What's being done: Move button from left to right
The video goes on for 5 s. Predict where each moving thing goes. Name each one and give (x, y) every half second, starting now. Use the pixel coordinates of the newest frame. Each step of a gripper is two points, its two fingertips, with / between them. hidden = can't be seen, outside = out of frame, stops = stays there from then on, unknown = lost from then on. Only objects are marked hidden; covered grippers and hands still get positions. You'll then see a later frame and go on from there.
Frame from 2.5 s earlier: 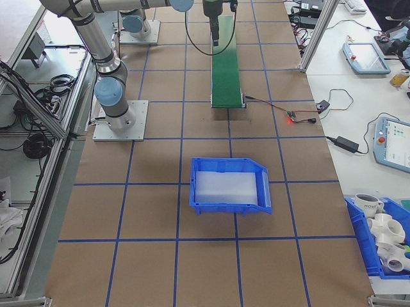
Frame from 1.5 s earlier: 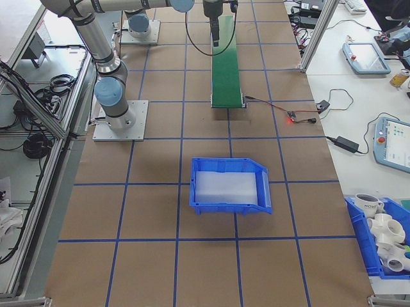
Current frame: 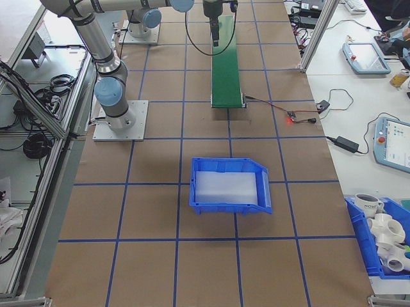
robot's left gripper: outside outside outside outside outside outside outside outside outside (222, 8)/(222, 8) (228, 11)/(228, 11)
robot's right gripper: (215, 34)/(216, 47) (215, 34)/(217, 47) (215, 34)/(217, 47) (215, 34)/(216, 47) (215, 34)/(216, 47) (215, 34)/(216, 47) (215, 34)/(216, 47) (215, 34)/(217, 47) (217, 35)/(218, 47) (221, 38)/(223, 50) (228, 45)/(229, 58)

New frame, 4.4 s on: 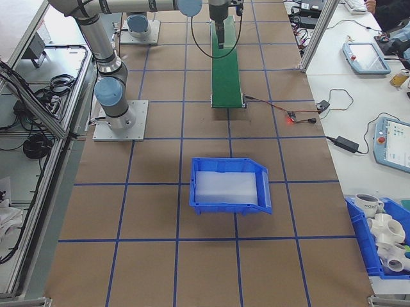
robot's left gripper: (221, 7)/(221, 7) (227, 11)/(227, 11) (232, 12)/(232, 12) (231, 15)/(231, 15) (231, 14)/(231, 17) (232, 11)/(230, 18) (228, 2)/(227, 10) outside outside stops
robot's right gripper: (220, 37)/(222, 49) (228, 44)/(229, 56) (234, 55)/(235, 67) (235, 65)/(236, 77) (236, 67)/(237, 79) (236, 68)/(237, 79) (236, 67)/(237, 79) (239, 67)/(239, 79) (239, 67)/(238, 82) (239, 70)/(237, 85) (240, 71)/(237, 85)

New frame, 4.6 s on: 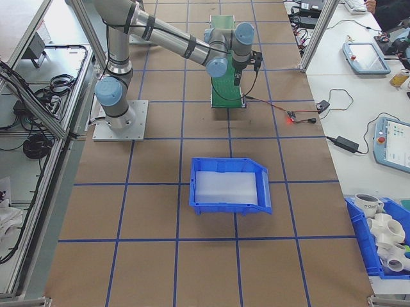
green-capped white button: hidden hidden hidden hidden hidden (233, 67) (233, 74) (233, 80) (234, 88) (239, 99) (234, 134)
robot's right gripper: (239, 70)/(237, 85) (240, 71)/(237, 85) (240, 70)/(237, 85) (240, 69)/(237, 84) (238, 64)/(236, 79) (239, 62)/(237, 77) (238, 64)/(236, 79) (235, 81)/(235, 83) (234, 89)/(234, 89) (240, 100)/(240, 100) (239, 133)/(239, 133)

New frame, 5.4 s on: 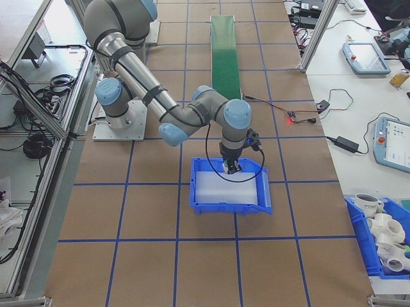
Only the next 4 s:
green-capped white button: (227, 167) (228, 177) (228, 188) stops
robot's right gripper: (228, 168)/(228, 168) (226, 188)/(227, 190) (224, 181)/(233, 199) (226, 177)/(234, 196) (222, 146)/(231, 164) (221, 101)/(228, 118) (226, 64)/(230, 79) (221, 38)/(222, 51) (218, 33)/(219, 46)

